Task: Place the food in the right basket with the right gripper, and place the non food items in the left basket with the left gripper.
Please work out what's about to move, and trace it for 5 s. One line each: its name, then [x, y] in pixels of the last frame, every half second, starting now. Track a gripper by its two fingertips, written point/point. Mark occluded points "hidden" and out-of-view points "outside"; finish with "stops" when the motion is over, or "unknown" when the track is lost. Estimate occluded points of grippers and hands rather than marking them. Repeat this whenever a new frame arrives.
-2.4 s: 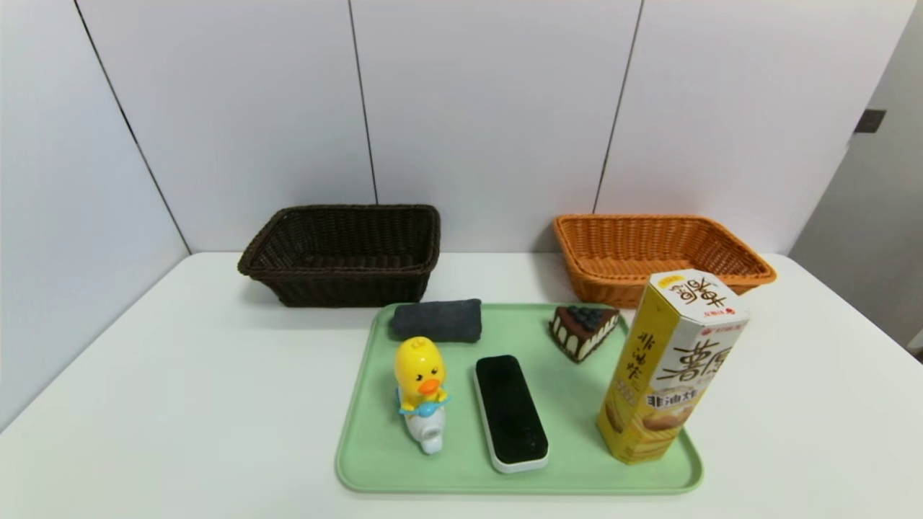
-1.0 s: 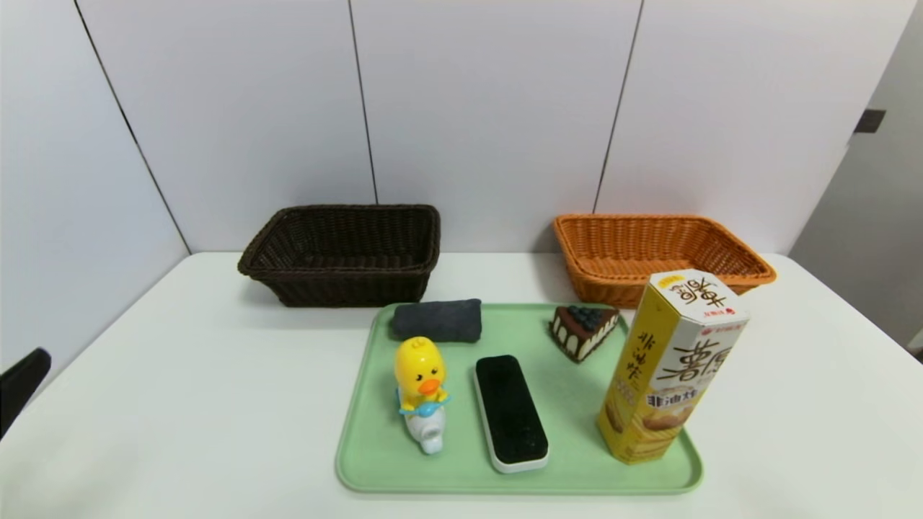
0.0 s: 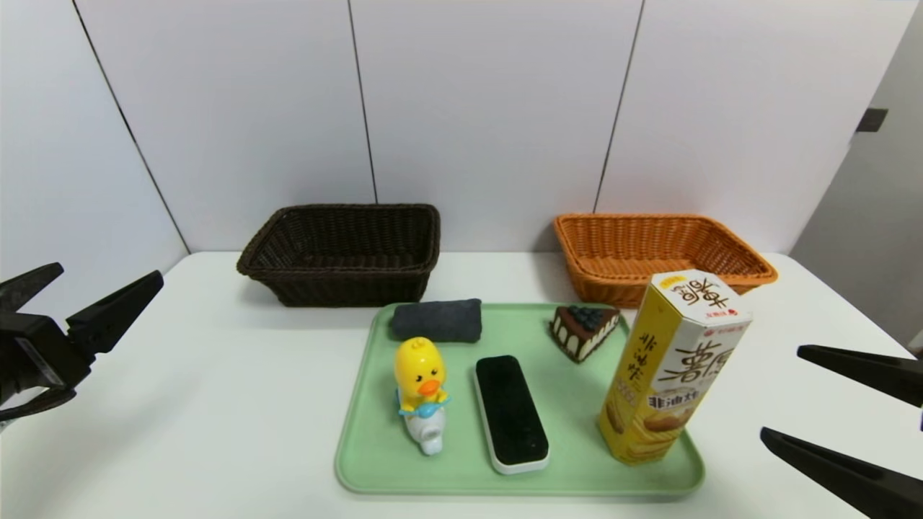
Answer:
yellow potato chip box: [669, 368] [669, 368] [669, 368] [656, 363] [653, 361] [652, 359] [675, 282] [695, 184] [692, 144] [725, 142] [722, 171]
robot's left gripper: [65, 275]/[157, 278] [65, 274]/[157, 278] [65, 273]/[158, 278] [67, 268]/[158, 272] [67, 269]/[158, 274] [66, 272]/[157, 276] [62, 271]/[154, 276] [64, 258]/[155, 263] [90, 226]/[176, 227] [133, 198]/[212, 198] [151, 202]/[227, 203]
robot's right gripper: [770, 440]/[804, 362] [675, 407]/[713, 345] [643, 399]/[682, 343] [616, 396]/[654, 341] [625, 390]/[646, 358] [628, 387]/[645, 360] [640, 334]/[660, 308] [655, 227]/[680, 208] [659, 172]/[686, 161] [706, 160]/[734, 153] [706, 186]/[732, 182]

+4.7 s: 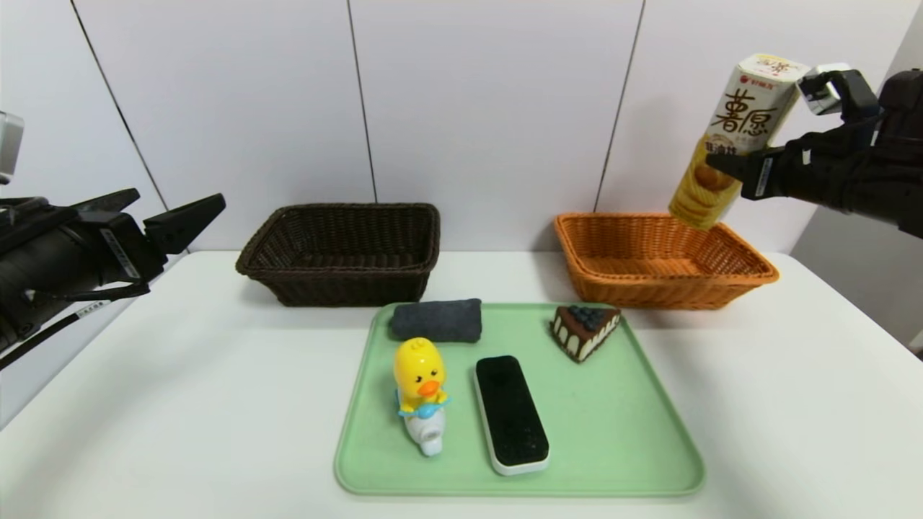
yellow potato chip box: [736, 141] [716, 185] [704, 207] stops
robot's left gripper: [142, 201]/[220, 202] [153, 203]/[229, 205] [154, 205]/[230, 206] [154, 205]/[230, 206] [154, 205]/[229, 206] [154, 206]/[229, 205] [150, 206]/[226, 206] [145, 203]/[222, 203] [148, 206]/[224, 207] [158, 208]/[231, 211] [164, 210]/[237, 213]
robot's right gripper: [714, 163]/[742, 157] [698, 200]/[724, 197] [691, 219]/[716, 216] [683, 221]/[722, 216] [686, 223]/[735, 217] [720, 201]/[781, 188] [692, 248]/[729, 197] [671, 320]/[677, 249] [612, 332]/[630, 275] [577, 334]/[599, 284] [567, 344]/[589, 296]

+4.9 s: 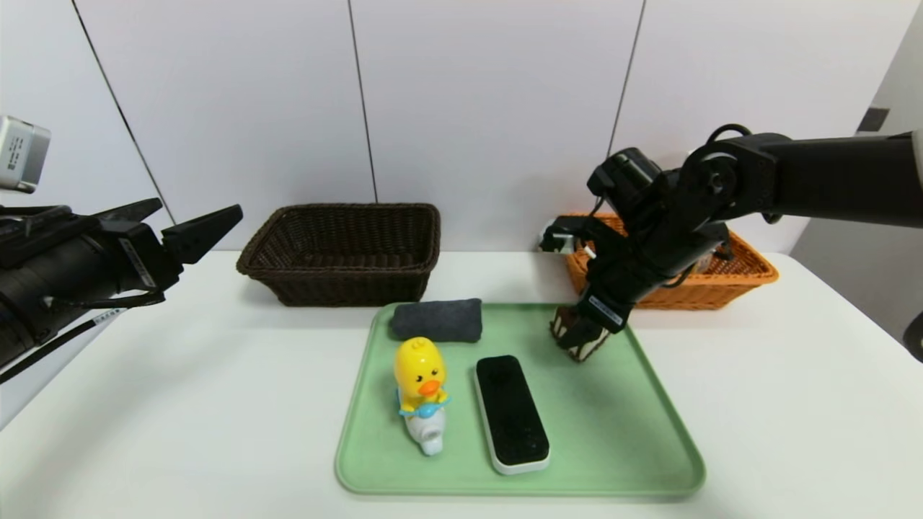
chocolate cake slice: [583, 332] [583, 332] [583, 332] [583, 332] [583, 332] [583, 332] [580, 335] [568, 331] [548, 314] [567, 234] [612, 201]
robot's right gripper: [567, 344]/[589, 295] [566, 347]/[589, 299] [569, 348]/[593, 300] [566, 350]/[589, 302] [564, 351]/[588, 303] [567, 353]/[593, 304] [567, 355]/[588, 311] [570, 345]/[581, 322] [547, 325]/[558, 302] [549, 229]/[567, 212] [611, 203]/[631, 189]

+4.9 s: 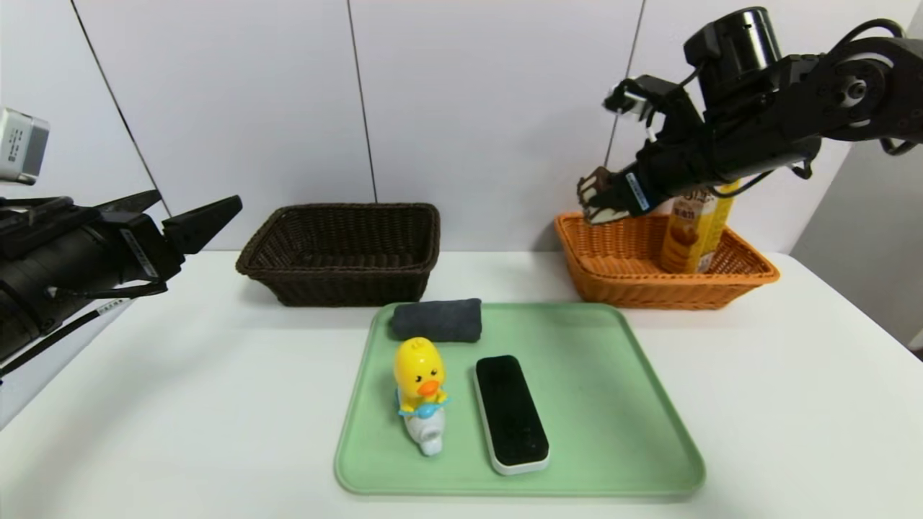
chocolate cake slice: [606, 196] [628, 216] [617, 232] [611, 245] [610, 253] stops
robot's right gripper: [599, 202]/[619, 187] [620, 223]/[639, 211] [610, 236]/[627, 225] [605, 246]/[629, 232] [598, 244]/[633, 223] [591, 212]/[634, 185] [571, 187]/[631, 161] [583, 238]/[652, 205] [526, 351]/[597, 302] [478, 410]/[544, 358] [479, 426]/[540, 376]

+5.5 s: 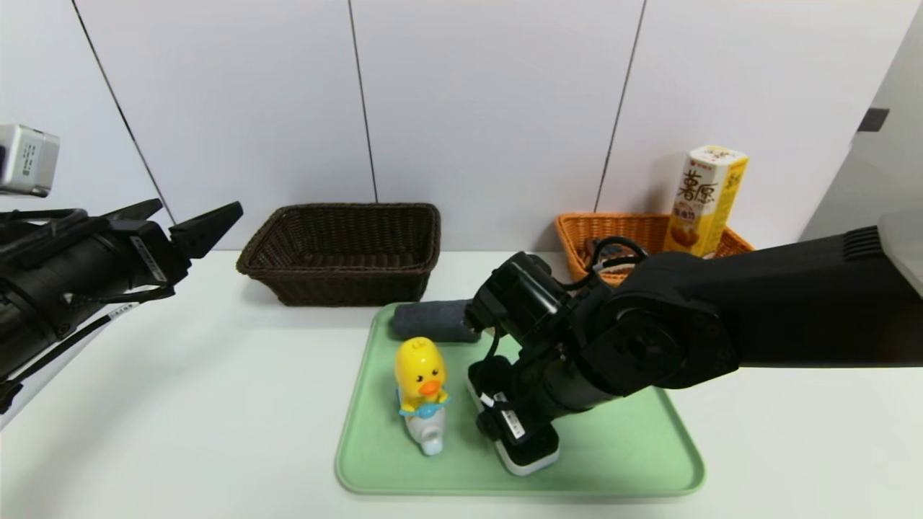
black and white board eraser: [512, 415] [511, 413] [519, 404] [512, 355] [466, 222] [401, 191] [385, 203] [386, 216] [381, 241] [375, 264] [375, 264]
robot's right gripper: [489, 428]/[548, 382] [486, 428]/[542, 384] [498, 419]/[531, 393] [491, 363]/[524, 337] [447, 226]/[484, 205] [381, 195]/[414, 177] [375, 211]/[405, 193] [382, 224]/[412, 205] [374, 227]/[417, 199] [395, 169]/[450, 140] [502, 101]/[568, 70]

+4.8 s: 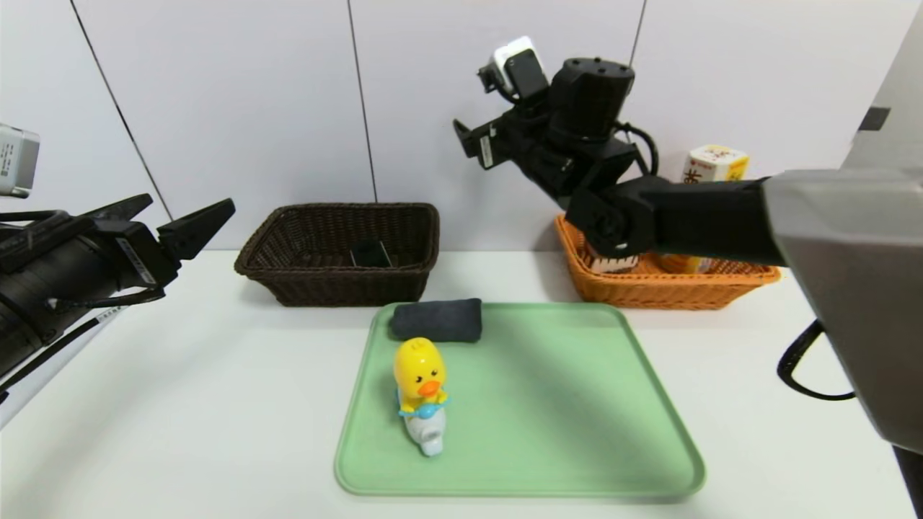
robot's left gripper: [154, 206]/[229, 207] [154, 202]/[229, 204] [205, 207]/[276, 216] [261, 209]/[335, 221] [317, 279]/[386, 308] [322, 326]/[390, 370] [351, 361]/[417, 419] [367, 375]/[431, 431] [390, 371]/[454, 423] [398, 373]/[461, 421] [384, 354]/[445, 390]
robot's right gripper: [460, 122]/[519, 93] [597, 108]/[675, 71] [765, 238]/[863, 212] [828, 252]/outside [822, 273]/outside [818, 285]/outside [819, 285]/outside [817, 285]/outside [816, 287]/[922, 269] [818, 286]/outside [814, 292]/[918, 275]

